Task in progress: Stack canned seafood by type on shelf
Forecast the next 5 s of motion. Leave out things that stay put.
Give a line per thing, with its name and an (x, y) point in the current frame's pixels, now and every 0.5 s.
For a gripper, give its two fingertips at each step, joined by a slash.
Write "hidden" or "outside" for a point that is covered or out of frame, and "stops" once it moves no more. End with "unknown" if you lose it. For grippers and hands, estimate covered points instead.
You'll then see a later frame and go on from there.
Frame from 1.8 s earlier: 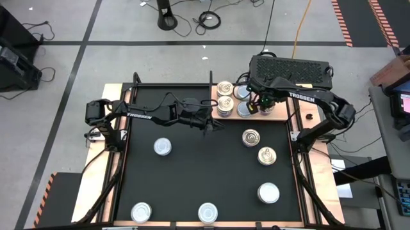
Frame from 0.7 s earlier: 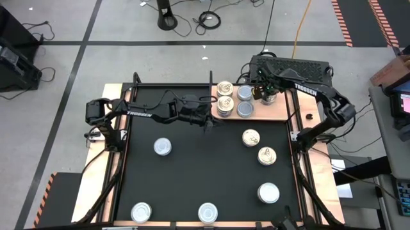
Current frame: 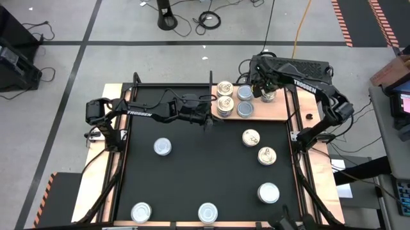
robot's right gripper: (267, 89)/(267, 89) (267, 91)/(267, 91) (268, 92)/(268, 92) (266, 91)/(266, 91) (266, 85)/(266, 85) (256, 109)/(256, 109) (260, 141)/(260, 141) (277, 157)/(277, 157) (271, 171)/(271, 171) (291, 174)/(291, 174) (287, 169)/(287, 169)

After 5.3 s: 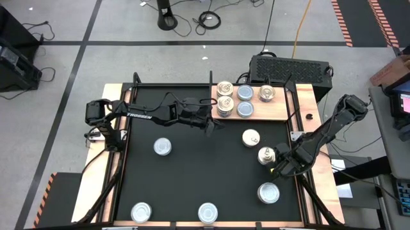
gold pull-tab can: (266, 156) (266, 156) (266, 155) (264, 153) (263, 153) (261, 152) stops
robot's right gripper: (281, 167)/(281, 167) (272, 162)/(272, 162) (278, 170)/(278, 170) (269, 163)/(269, 163) (263, 167)/(263, 167) (270, 160)/(270, 160) (272, 152)/(274, 153) (267, 151)/(272, 152) (267, 151)/(268, 151) (265, 145)/(265, 145) (269, 147)/(270, 147)

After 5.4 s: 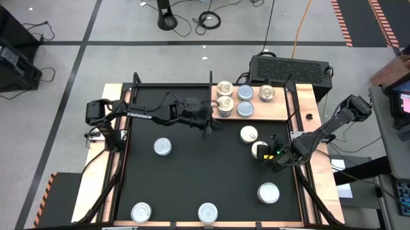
gold pull-tab can: (260, 150) (260, 150) (260, 150) (260, 150) (260, 150) (259, 147) (263, 144) (264, 134) (262, 116) (263, 103) (262, 102)
robot's left gripper: (224, 129)/(224, 130) (252, 142)/(251, 144) (254, 151)/(253, 153) (255, 152)/(251, 157) (255, 152)/(252, 156) (253, 154)/(253, 154) (260, 155)/(260, 155) (261, 142)/(261, 142) (262, 122)/(262, 122) (263, 111)/(263, 111) (263, 110)/(263, 110)
robot's right gripper: (263, 152)/(267, 153) (262, 151)/(268, 152) (275, 139)/(281, 140) (275, 139)/(281, 140) (275, 140)/(281, 140) (275, 140)/(280, 141) (276, 139)/(281, 140) (274, 136)/(280, 137) (273, 129)/(278, 130) stops

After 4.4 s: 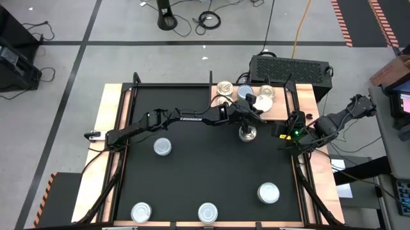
robot's left gripper: (263, 111)/(263, 111) (263, 108)/(263, 108) (262, 116)/(262, 116) (264, 116)/(264, 116) (265, 113)/(265, 116) (250, 103)/(250, 105) (212, 63)/(212, 63) (206, 73)/(206, 73) (191, 77)/(191, 77) (191, 78)/(191, 78) (200, 86)/(201, 87)
robot's right gripper: (273, 127)/(278, 129) (273, 128)/(278, 129) (272, 128)/(278, 129) (272, 128)/(277, 129) (271, 129)/(276, 130) (270, 126)/(274, 126) (259, 111)/(260, 111) (261, 108)/(261, 108) (260, 110)/(260, 110) (265, 110)/(265, 110) (266, 103)/(266, 103)

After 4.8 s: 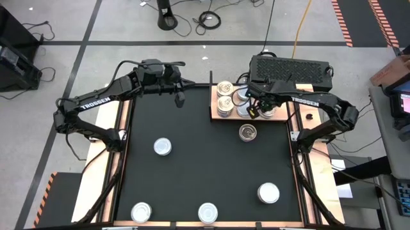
gold pull-tab can: (247, 133) (247, 133) (247, 133) (247, 133) (247, 133) (248, 131) (252, 121) (257, 111) (262, 101) (264, 103) (267, 104)
robot's left gripper: (195, 84)/(195, 84) (217, 111)/(217, 112) (246, 134)/(244, 142) (248, 138)/(244, 145) (245, 133)/(242, 139) (244, 135)/(243, 138) (245, 139)/(245, 139) (250, 132)/(250, 132) (261, 108)/(261, 108) (264, 111)/(264, 111) (264, 111)/(264, 111)
robot's right gripper: (264, 107)/(265, 107) (268, 107)/(268, 107) (270, 114)/(270, 114) (270, 117)/(270, 117) (272, 116)/(272, 116) stops

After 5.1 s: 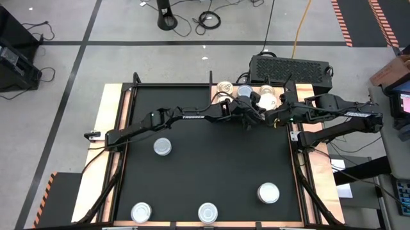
robot's left gripper: (266, 110)/(266, 110) (266, 111)/(266, 111) (266, 111)/(265, 112) (267, 105)/(267, 107) (250, 98)/(250, 100) (199, 95)/(199, 96) (175, 109)/(175, 111) (179, 147)/(179, 148) (195, 161)/(194, 163) (199, 158)/(199, 160) (201, 152)/(201, 153)
robot's right gripper: (272, 113)/(272, 113) (272, 113)/(272, 113) (272, 114)/(272, 114) (272, 114)/(272, 114) (274, 113)/(274, 113) (255, 134)/(255, 134) (253, 174)/(253, 174) (266, 200)/(266, 200) (278, 191)/(280, 190) (277, 189)/(281, 186) (277, 191)/(278, 190)

